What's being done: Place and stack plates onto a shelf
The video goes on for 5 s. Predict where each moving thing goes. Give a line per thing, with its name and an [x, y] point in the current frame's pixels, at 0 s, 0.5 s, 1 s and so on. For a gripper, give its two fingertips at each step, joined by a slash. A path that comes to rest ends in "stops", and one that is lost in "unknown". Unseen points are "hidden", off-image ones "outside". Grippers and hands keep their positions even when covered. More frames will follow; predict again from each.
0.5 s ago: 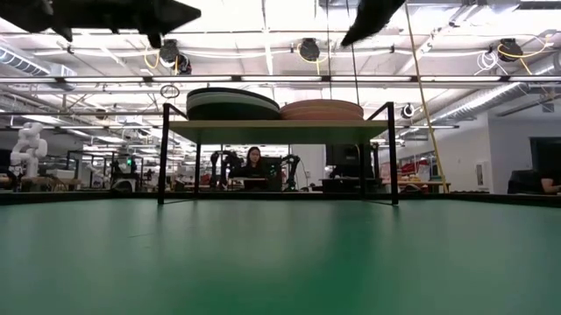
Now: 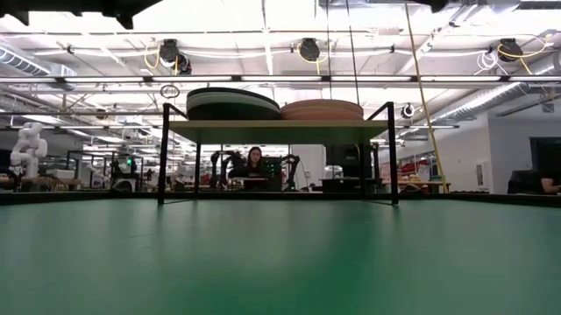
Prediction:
robot's left gripper: outside [156, 21]/[156, 21] [143, 37]/[143, 37] [138, 36]/[138, 36] [136, 35]/[136, 35] [132, 25]/[132, 24] stops
robot's right gripper: outside [424, 2]/[424, 2] [443, 17]/[443, 17] [449, 19]/[449, 19] [441, 39]/[441, 39] [435, 54]/[435, 54] [433, 65]/[433, 65] [433, 60]/[433, 60] stops

